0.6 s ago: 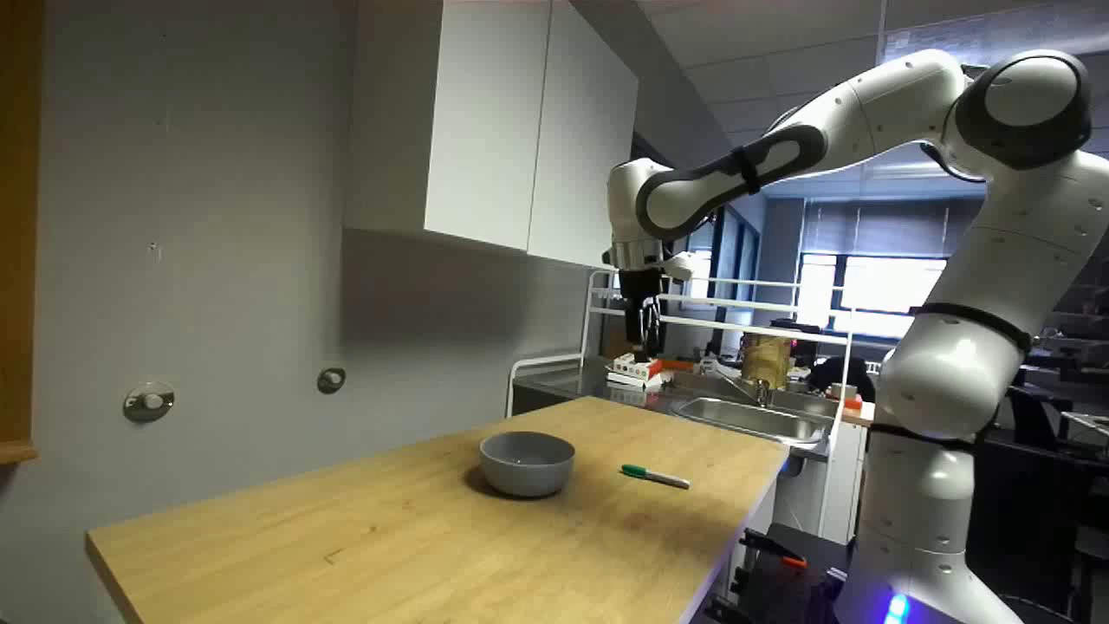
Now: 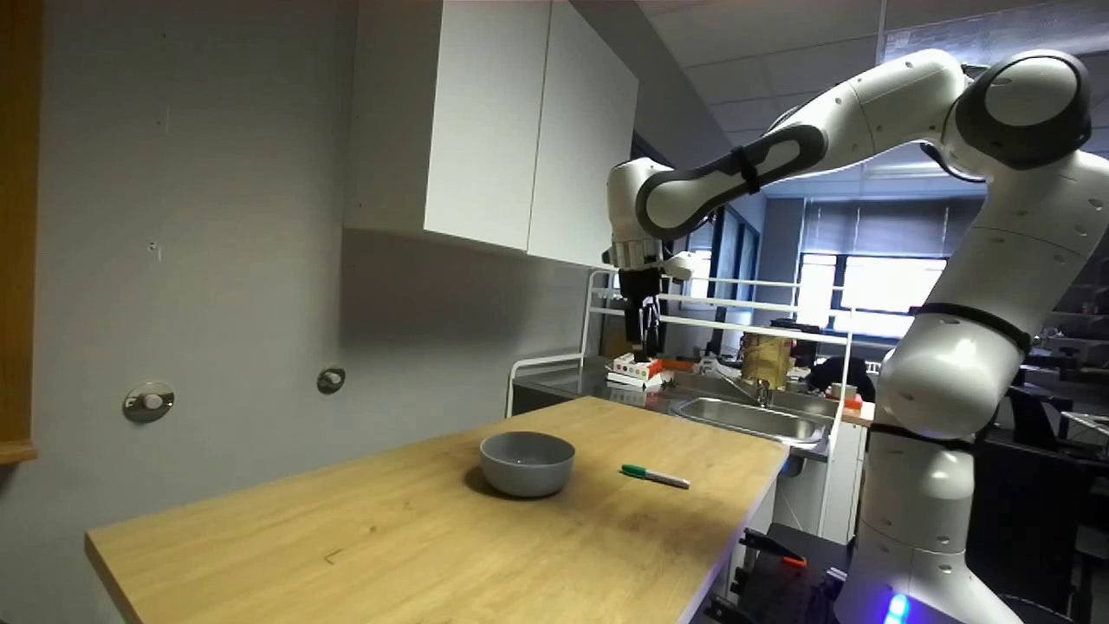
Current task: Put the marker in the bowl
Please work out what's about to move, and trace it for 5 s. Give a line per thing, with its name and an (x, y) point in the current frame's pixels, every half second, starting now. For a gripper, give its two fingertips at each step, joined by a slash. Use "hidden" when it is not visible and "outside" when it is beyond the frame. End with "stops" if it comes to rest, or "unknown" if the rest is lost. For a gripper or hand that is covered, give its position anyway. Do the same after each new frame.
green-capped marker: (655, 477) (655, 477) (655, 477) (655, 477) (655, 477) (655, 474) (653, 466) (639, 448) (606, 408) (561, 373) (530, 381)
gripper: (652, 344)/(640, 358) (648, 352)/(632, 363) (653, 391)/(630, 392) (663, 431)/(637, 430) (675, 467)/(649, 470) (669, 479)/(654, 483) (659, 479)/(656, 480) (647, 471)/(644, 472) (610, 422)/(606, 423) (562, 386)/(557, 386) (529, 404)/(525, 404)

